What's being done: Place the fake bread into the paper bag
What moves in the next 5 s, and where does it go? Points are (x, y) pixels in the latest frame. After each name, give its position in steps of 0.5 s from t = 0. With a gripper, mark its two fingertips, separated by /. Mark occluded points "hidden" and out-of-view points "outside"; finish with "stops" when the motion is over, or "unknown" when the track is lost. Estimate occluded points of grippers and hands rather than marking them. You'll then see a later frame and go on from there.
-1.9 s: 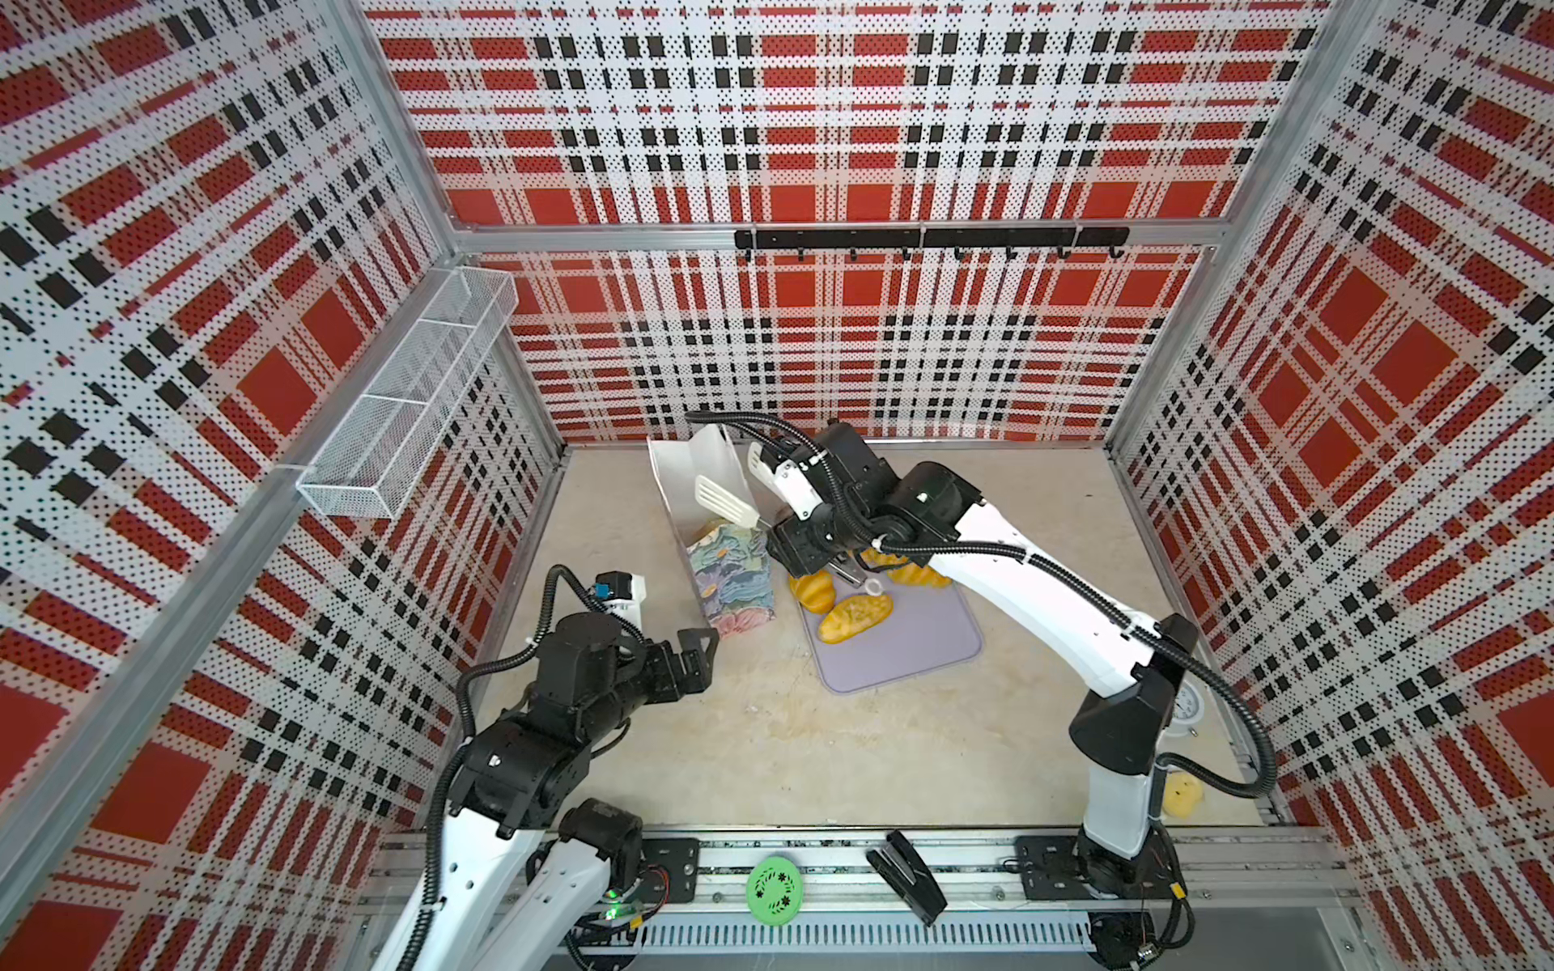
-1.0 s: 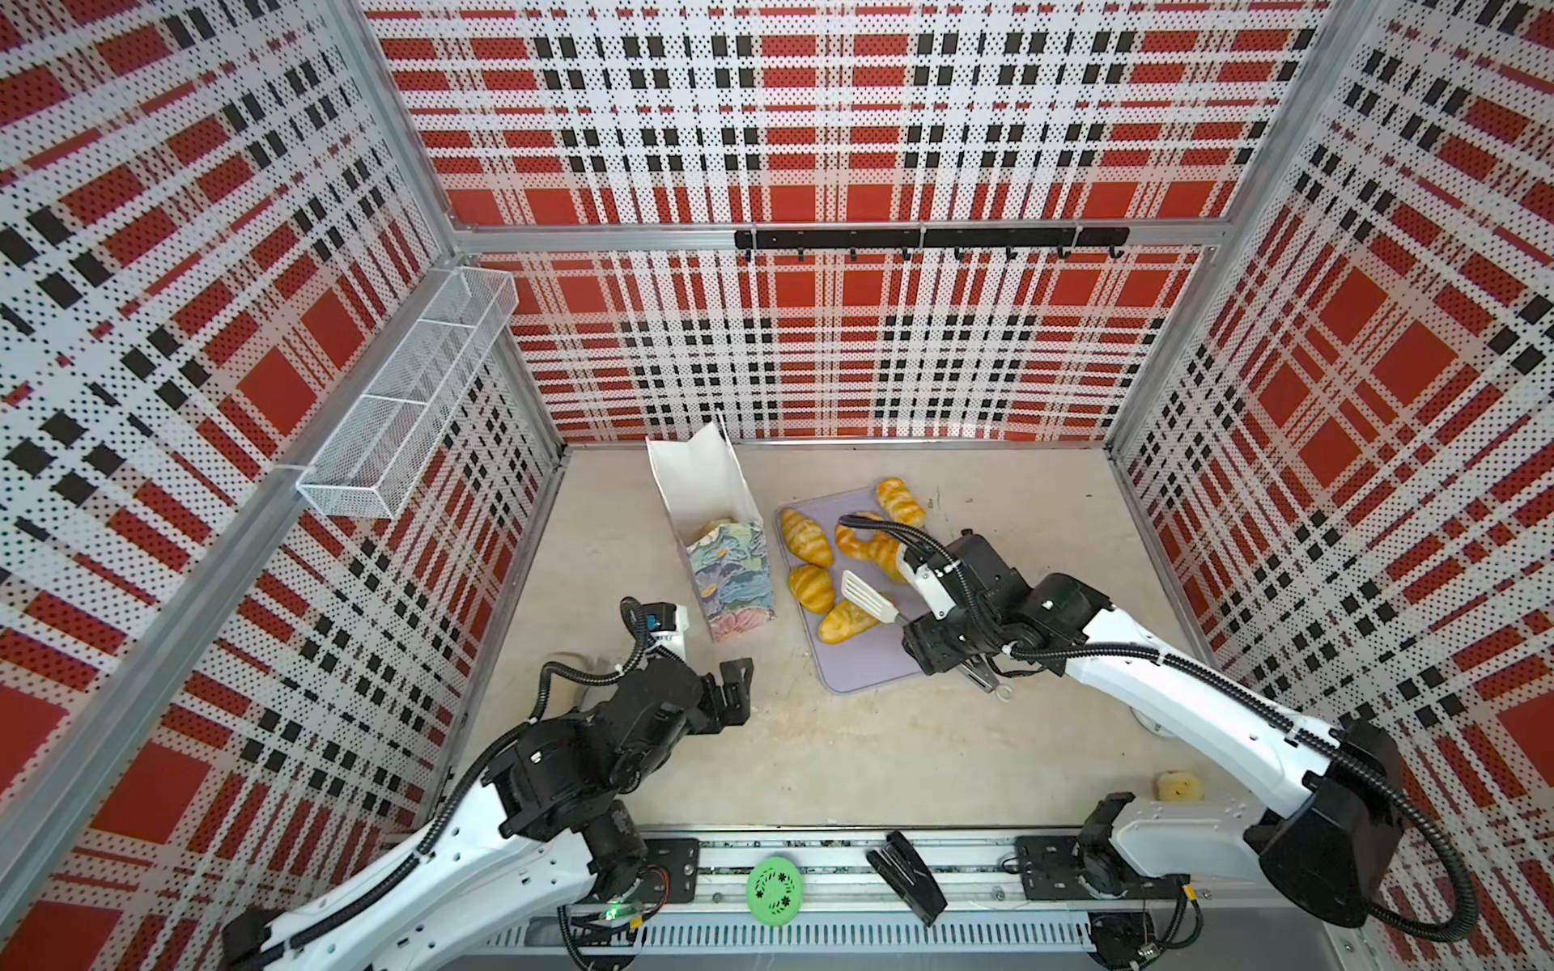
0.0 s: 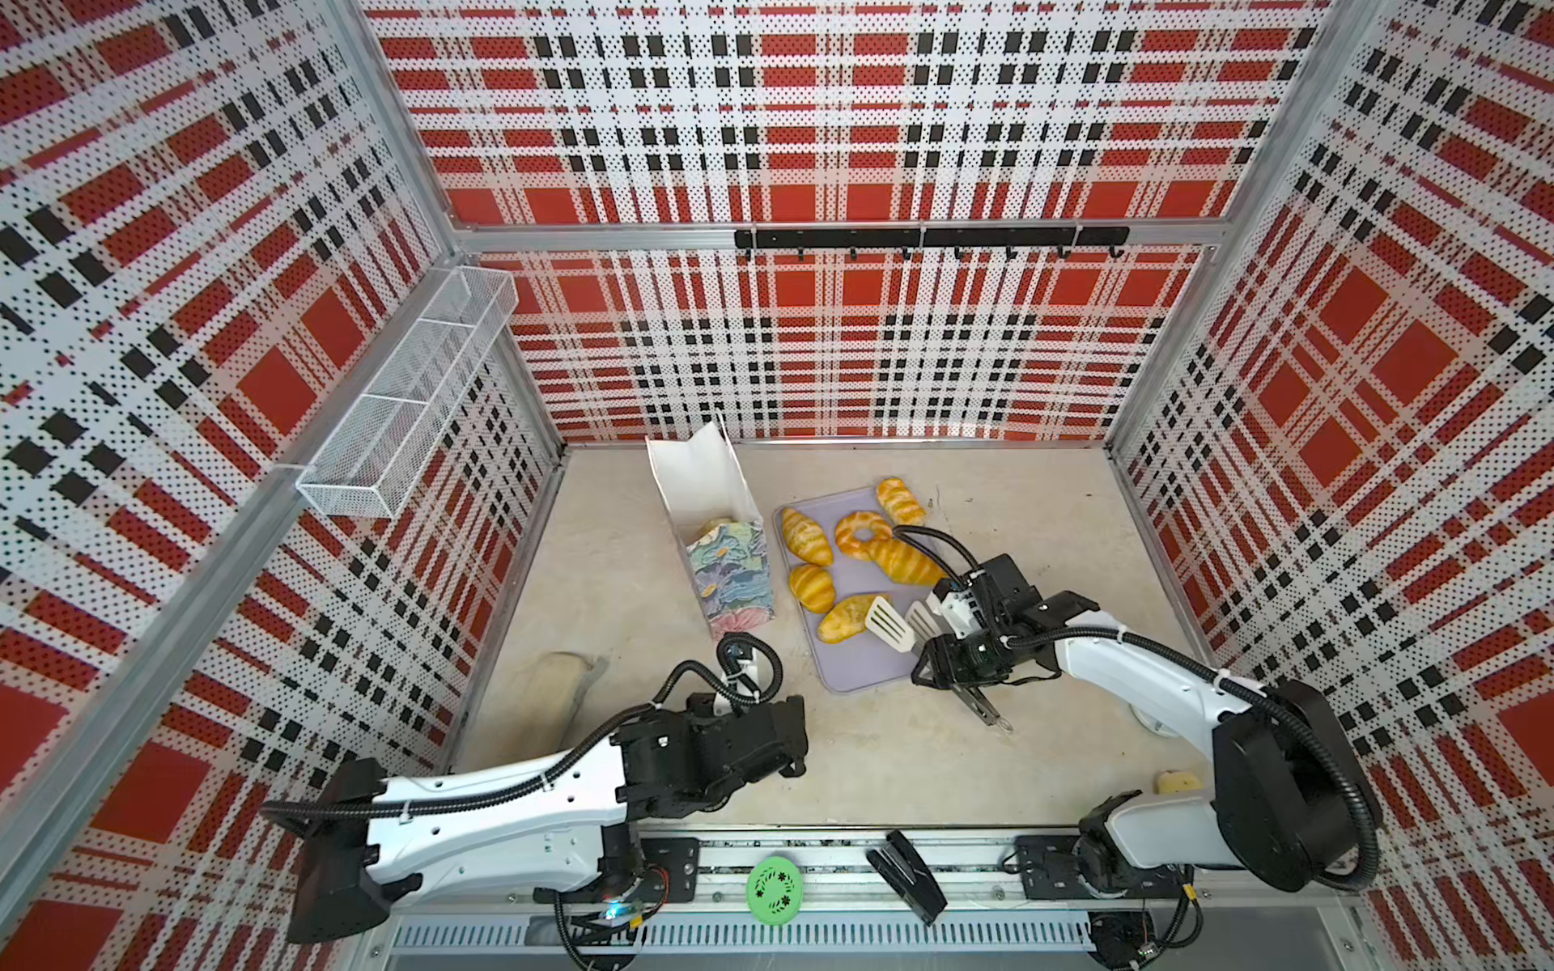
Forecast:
oval bread loaf: (850, 617) (850, 617) (848, 619) (845, 619) (849, 617) (853, 601) (856, 582) (840, 542) (809, 498) (760, 474) (713, 467)
left gripper: (801, 702)/(801, 762) (787, 704)/(785, 756) (788, 704)/(786, 757) (789, 702)/(787, 755) (787, 698)/(785, 753) (788, 692)/(782, 748) (789, 686)/(780, 742) (785, 666)/(775, 724) (761, 646)/(752, 704) (734, 637)/(726, 695) (717, 636)/(709, 692)
right gripper: (874, 604)/(915, 604) (872, 596)/(911, 600) (862, 589)/(901, 596) (863, 584)/(895, 591) (876, 585)/(896, 592) (885, 569)/(902, 577) (892, 550)/(909, 557) (877, 510)/(896, 515) (849, 461)/(868, 468) (790, 447)/(810, 450) (725, 454)/(747, 449)

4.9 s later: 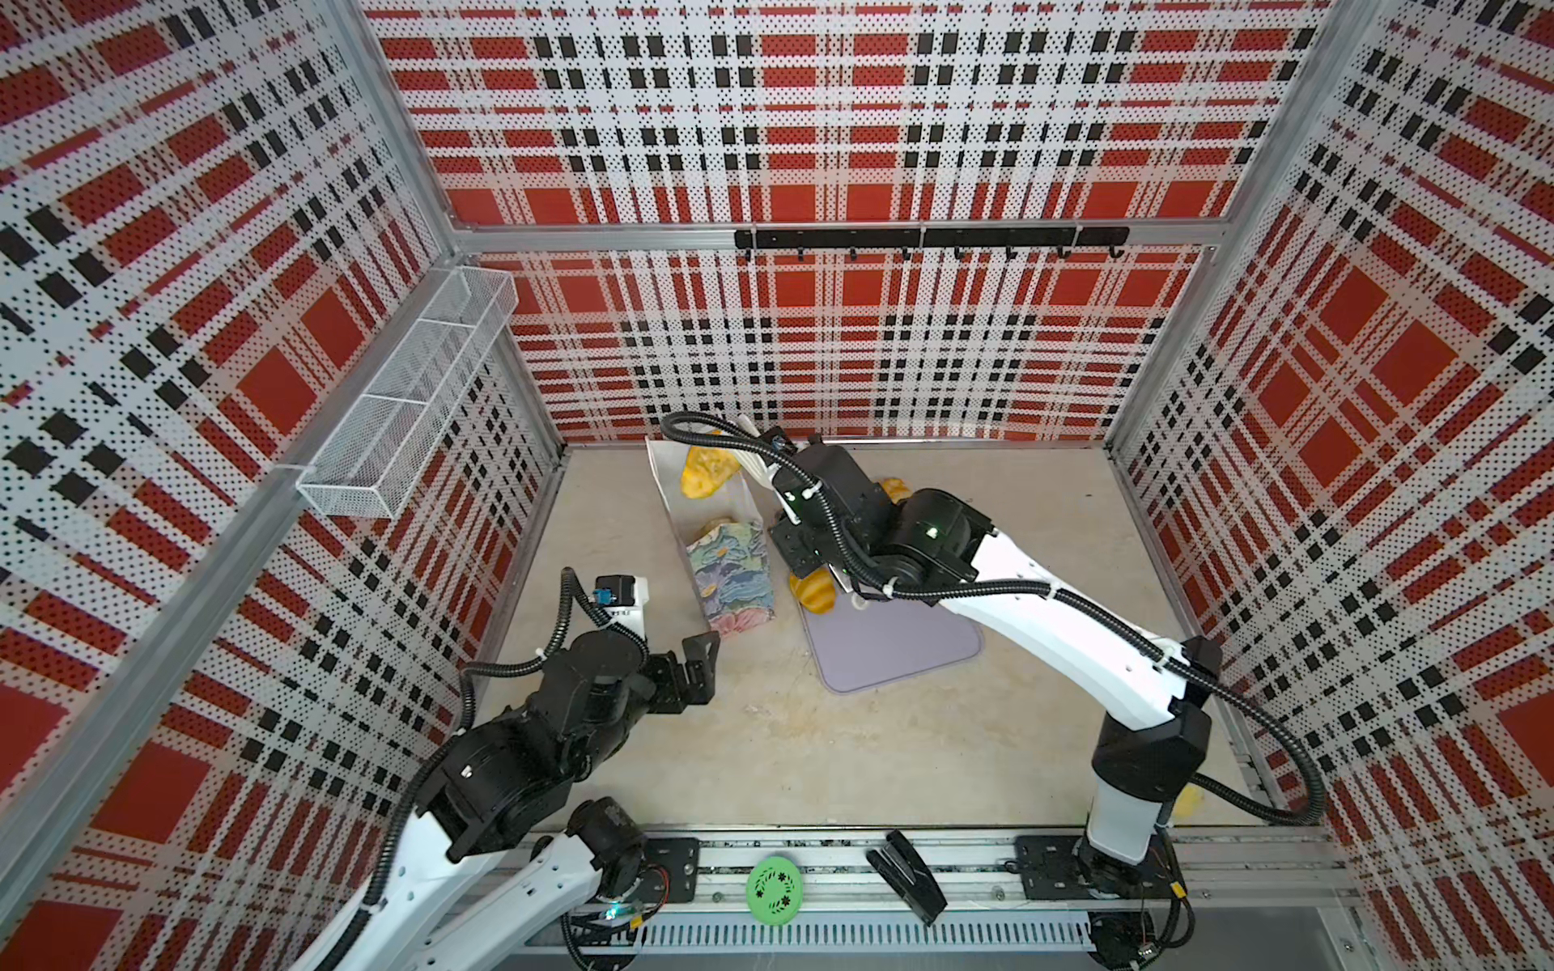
oval bread loaf: (714, 469) (711, 461) (716, 505) hidden hidden hidden hidden hidden hidden hidden hidden
left gripper: (716, 636)/(709, 692) (719, 636)/(711, 694) (733, 638)/(724, 692) (737, 641)/(725, 693) (733, 645)/(721, 698) (733, 651)/(721, 704) (744, 664)/(733, 718) (761, 684)/(753, 737) (759, 693)/(754, 745) stops
right gripper: (729, 456)/(750, 452) (711, 447)/(733, 437) (697, 469)/(721, 442) (686, 477)/(724, 438) (702, 477)/(745, 438) (750, 478)/(799, 442) (815, 498)/(867, 471) (852, 539)/(903, 518) (852, 566)/(903, 545) (844, 588)/(894, 567) (828, 602)/(873, 573)

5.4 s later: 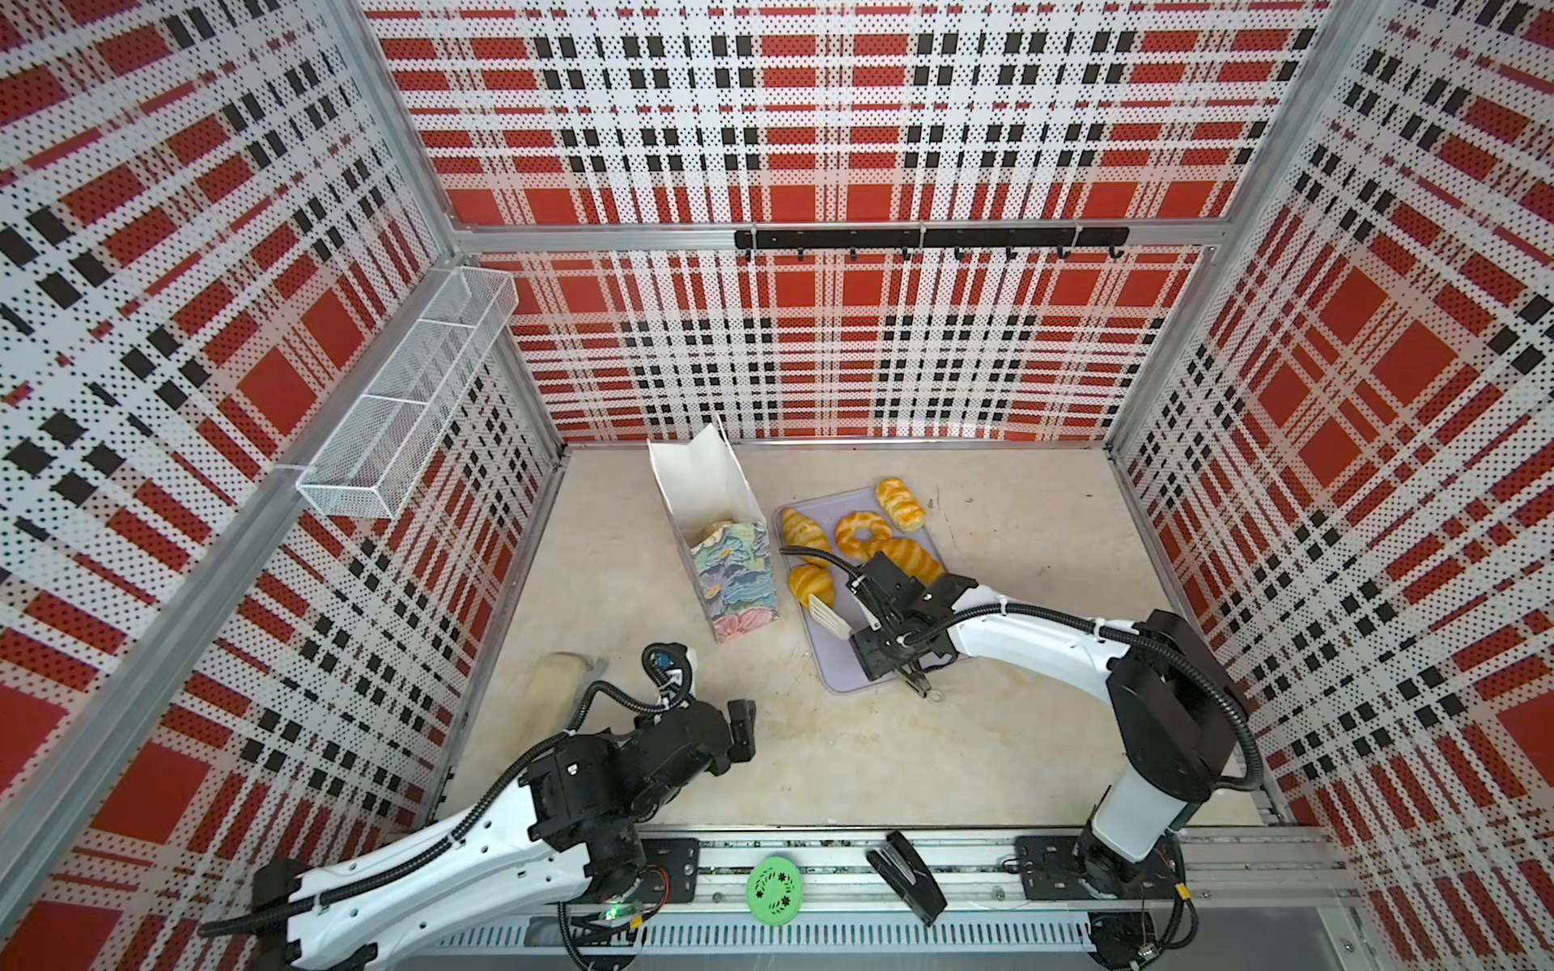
small croissant roll: (811, 587) (812, 586) (813, 585) (814, 583) (816, 583) (826, 595) (830, 593) (830, 585) (829, 573) (828, 561) (799, 521)
left gripper: (750, 702)/(750, 753) (750, 703)/(749, 754) (750, 704)/(748, 755) (750, 704)/(748, 755) (750, 704)/(748, 755) (755, 710)/(754, 761) (763, 712)/(761, 764) (767, 703)/(765, 757) (767, 687)/(764, 741) (767, 670)/(762, 726) (756, 647)/(748, 701)
right gripper: (811, 602)/(850, 573) (804, 596)/(843, 569) (796, 590)/(835, 566) (801, 587)/(833, 566) (809, 587)/(833, 570) (820, 597)/(847, 581) (825, 596)/(855, 582) (825, 588)/(857, 576) (825, 581)/(857, 568) (825, 573)/(857, 561) (796, 534)/(829, 520)

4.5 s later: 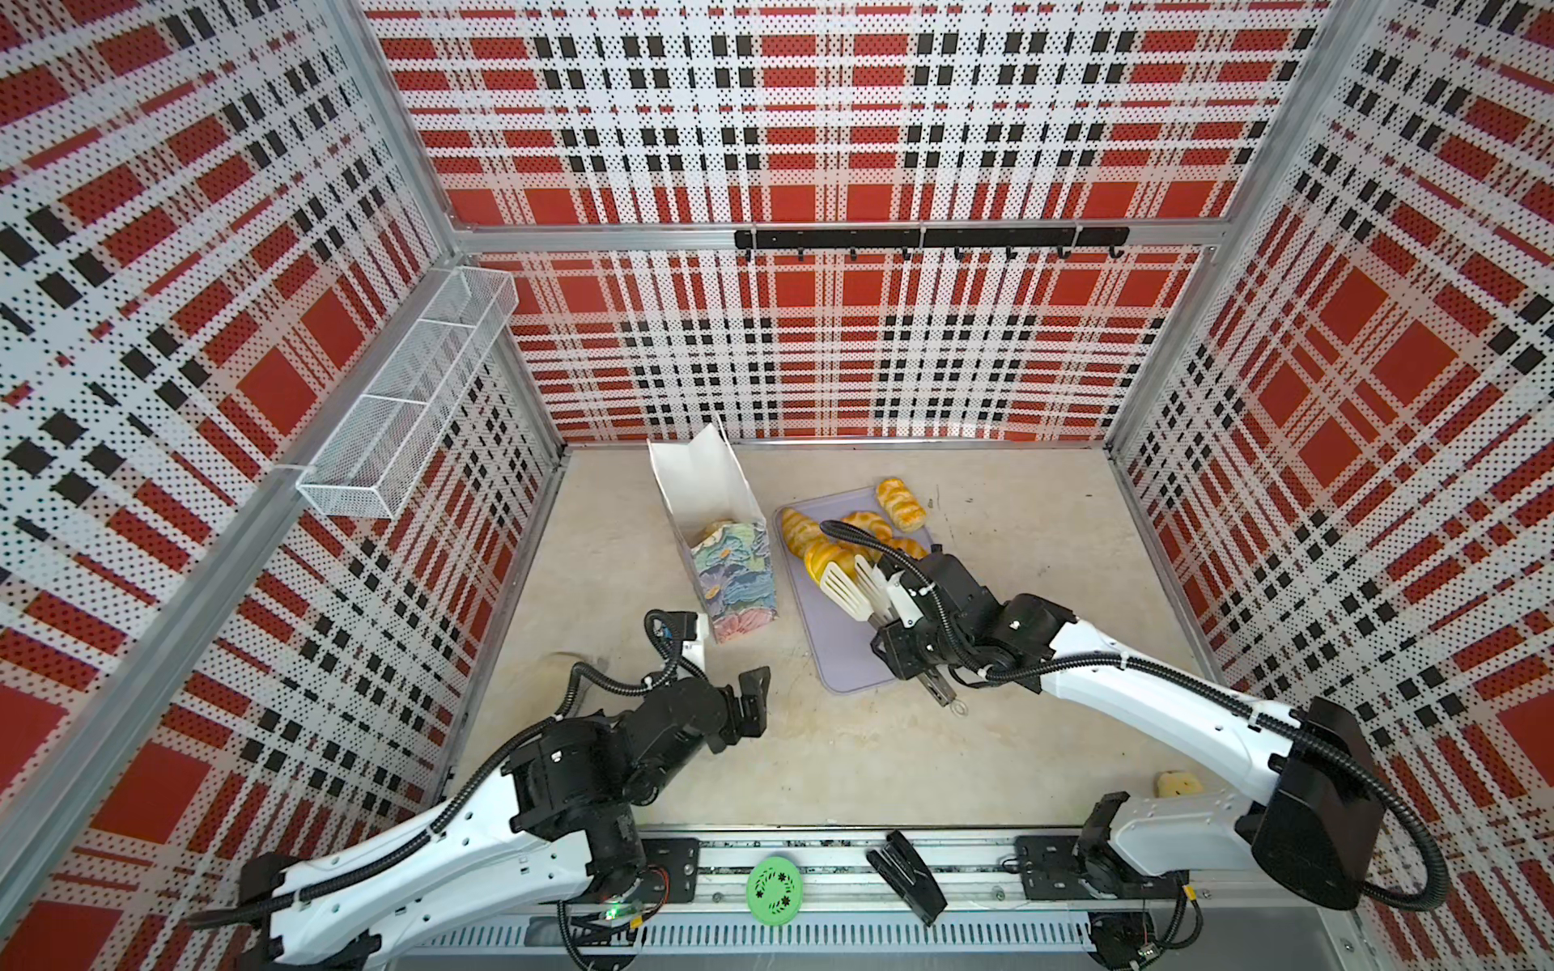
small croissant roll: (828, 561) (799, 521) (769, 482) (740, 464) (710, 460) (712, 519) (719, 539) stops
left gripper: (767, 670)/(762, 726) (756, 647)/(748, 701) (745, 623)/(734, 675) (733, 611)/(720, 660) (719, 606)/(707, 652) (714, 612)/(702, 658) (712, 621)/(700, 668) (717, 632)/(705, 681) (736, 643)/(724, 696) (766, 645)/(756, 699) (801, 641)/(793, 694)
right gripper: (825, 573)/(857, 561) (796, 534)/(829, 520) (767, 496)/(800, 480) (736, 477)/(771, 460) (703, 470)/(742, 453) (699, 474)/(743, 453) (703, 480)/(754, 458) (724, 492)/(777, 471) (758, 508)/(815, 490) (799, 524)/(856, 507) (842, 539)/(896, 522)

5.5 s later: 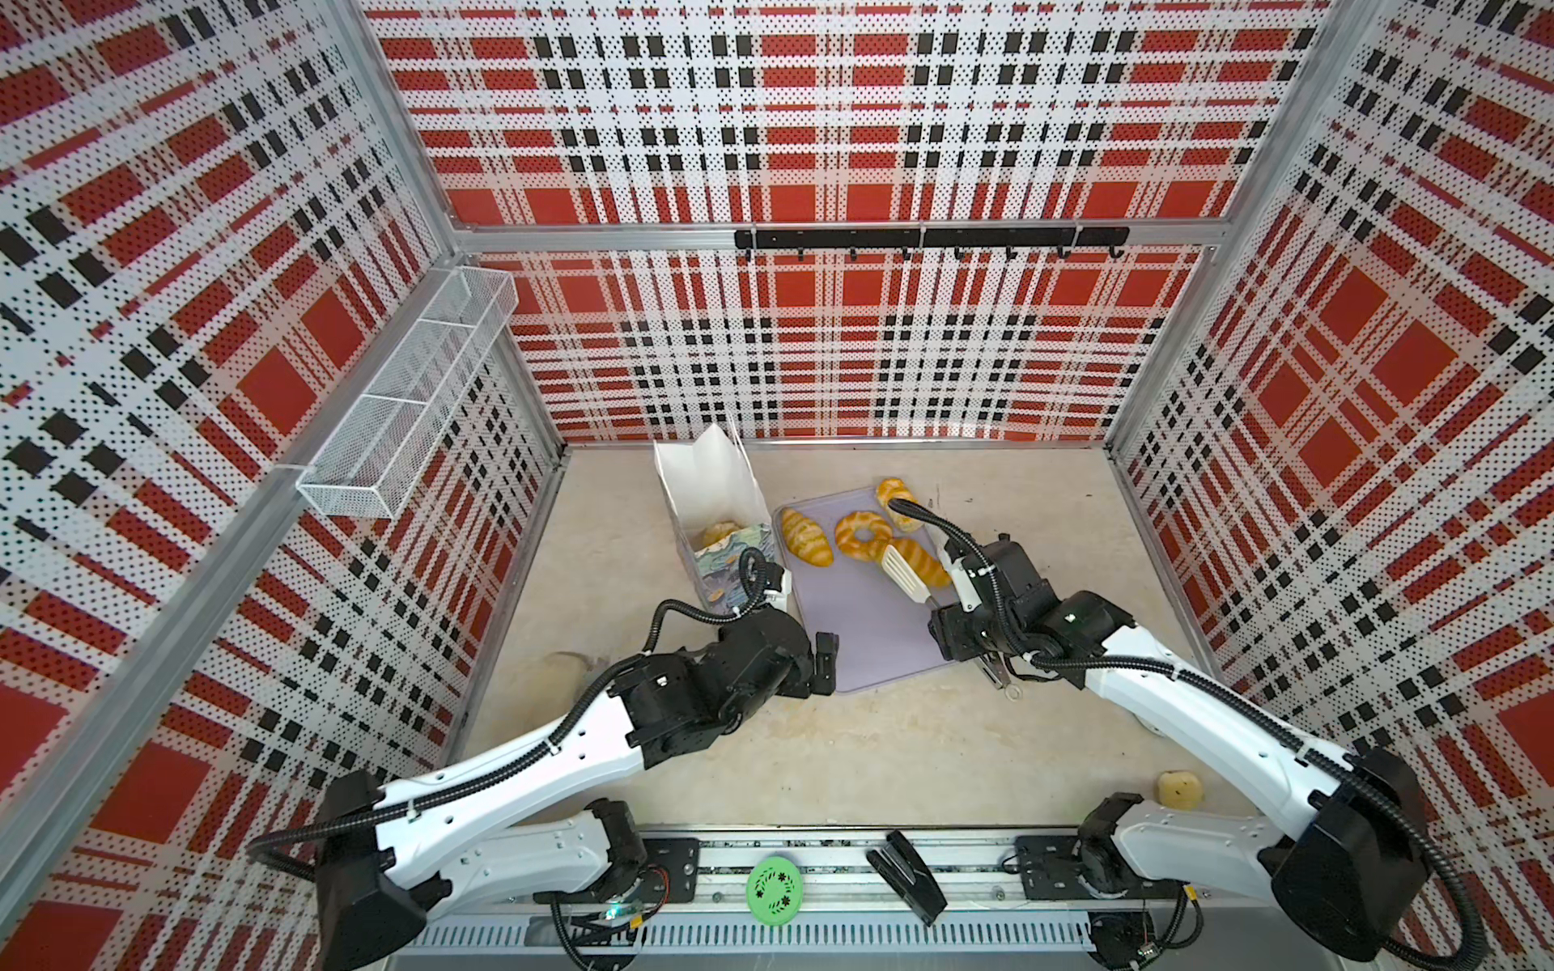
left gripper: (835, 636)/(830, 689) (851, 639)/(846, 691) (859, 644)/(853, 695) (861, 649)/(854, 700) (861, 654)/(854, 705) stops
right gripper: (886, 553)/(935, 536) (895, 569)/(940, 549) (895, 574)/(938, 552) (891, 571)/(932, 550) (882, 575)/(925, 555) (885, 581)/(928, 560) stops

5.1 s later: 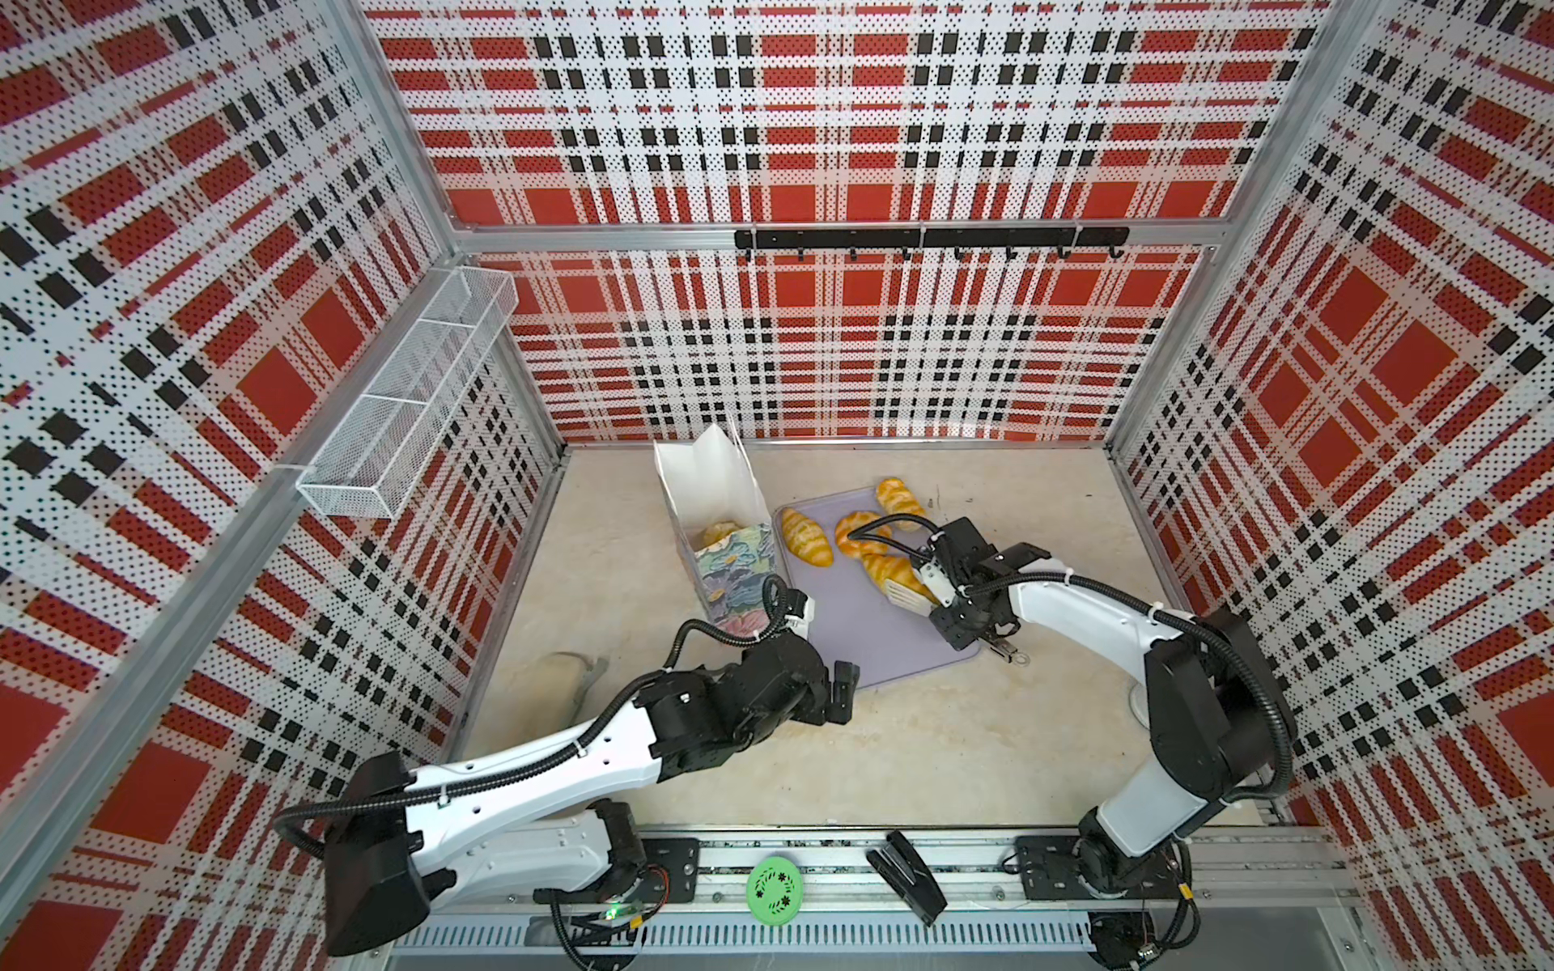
long twisted bread: (896, 575) (891, 574) (884, 572) (872, 570) (853, 561) (825, 543) (797, 522) (768, 497) (734, 470) (707, 456) (697, 447)
left gripper: (857, 665)/(847, 716) (849, 665)/(839, 717) (840, 665)/(830, 719) (825, 665)/(813, 720) (806, 660)/(793, 717) (780, 648)/(768, 706) (757, 636)/(745, 694) (739, 624)/(727, 682) (729, 615)/(720, 671) stops
right gripper: (884, 585)/(918, 566) (881, 586)/(915, 568) (876, 587)/(911, 570) (863, 584)/(898, 569) (844, 576)/(881, 561) (817, 560)/(855, 543) (790, 541)/(829, 523) (760, 518)/(802, 499) (725, 490)/(768, 472) (696, 475)/(739, 456) (685, 464)/(731, 444)

